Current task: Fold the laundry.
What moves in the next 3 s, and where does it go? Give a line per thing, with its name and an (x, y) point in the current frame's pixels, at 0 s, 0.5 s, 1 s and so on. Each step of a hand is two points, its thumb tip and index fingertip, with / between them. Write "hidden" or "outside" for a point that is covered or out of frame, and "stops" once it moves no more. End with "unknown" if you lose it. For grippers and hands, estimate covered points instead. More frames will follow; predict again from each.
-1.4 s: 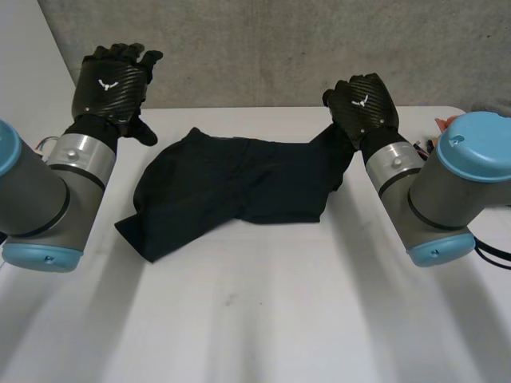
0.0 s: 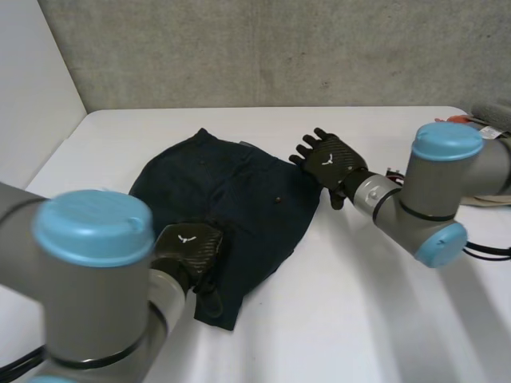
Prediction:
dark navy shorts: (217, 217) (216, 218) (220, 214) (216, 212) (223, 137) (247, 132) (271, 190)
left robot hand: (215, 313)/(224, 233) (204, 274)/(213, 222) (192, 235)/(202, 195) (210, 258)/(221, 216) outside outside (196, 98)/(200, 48)
right robot hand: (337, 207)/(291, 158) (311, 196)/(287, 168) (302, 170)/(288, 154) (310, 178)/(297, 163) outside outside (366, 96)/(363, 70)

